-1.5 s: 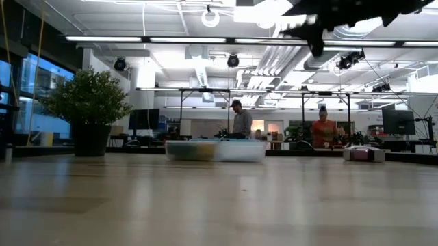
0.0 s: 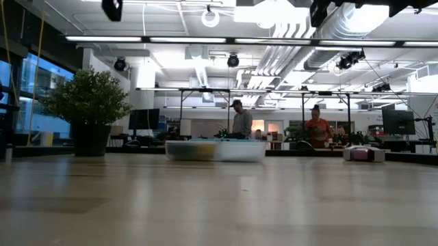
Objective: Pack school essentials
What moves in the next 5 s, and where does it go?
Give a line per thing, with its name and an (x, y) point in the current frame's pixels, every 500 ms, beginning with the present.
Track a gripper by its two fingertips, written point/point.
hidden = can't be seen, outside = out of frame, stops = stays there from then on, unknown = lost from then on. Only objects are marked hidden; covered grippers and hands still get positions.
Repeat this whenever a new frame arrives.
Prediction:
robot's left gripper: outside (125, 29)/(125, 29) (111, 65)/(111, 65) stops
robot's right gripper: outside outside outside outside (337, 18)/(337, 18) (347, 45)/(347, 45) (342, 65)/(342, 65) stops

